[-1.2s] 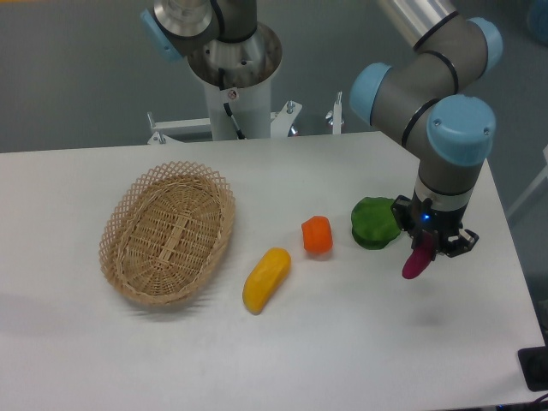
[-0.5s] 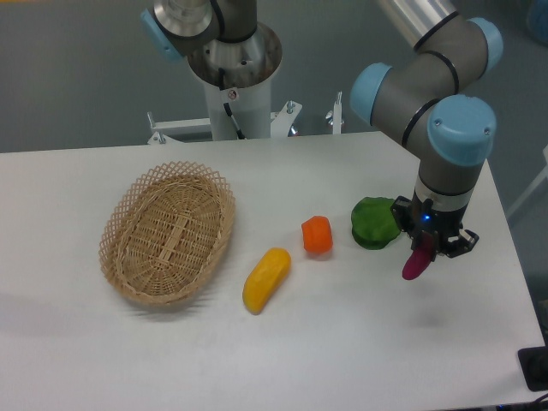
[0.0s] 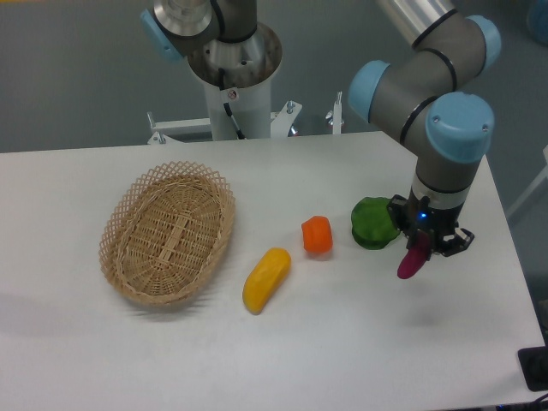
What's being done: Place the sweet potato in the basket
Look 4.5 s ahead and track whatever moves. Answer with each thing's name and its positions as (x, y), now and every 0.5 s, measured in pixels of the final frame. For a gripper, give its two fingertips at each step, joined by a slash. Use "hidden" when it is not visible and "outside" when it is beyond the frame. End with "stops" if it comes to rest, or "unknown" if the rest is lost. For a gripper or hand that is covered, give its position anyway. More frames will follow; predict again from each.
purple sweet potato: (417, 255) (350, 251) (278, 242) (214, 229) (181, 226) (171, 227) stops
gripper: (430, 253)/(417, 246) (370, 255)/(358, 247) (288, 243)/(279, 233) (214, 232)/(207, 221) (182, 220)/(175, 207) (180, 229)/(161, 192) (209, 238)/(184, 203) (309, 254)/(274, 223) (394, 244)/(354, 216) (432, 243)/(391, 215)

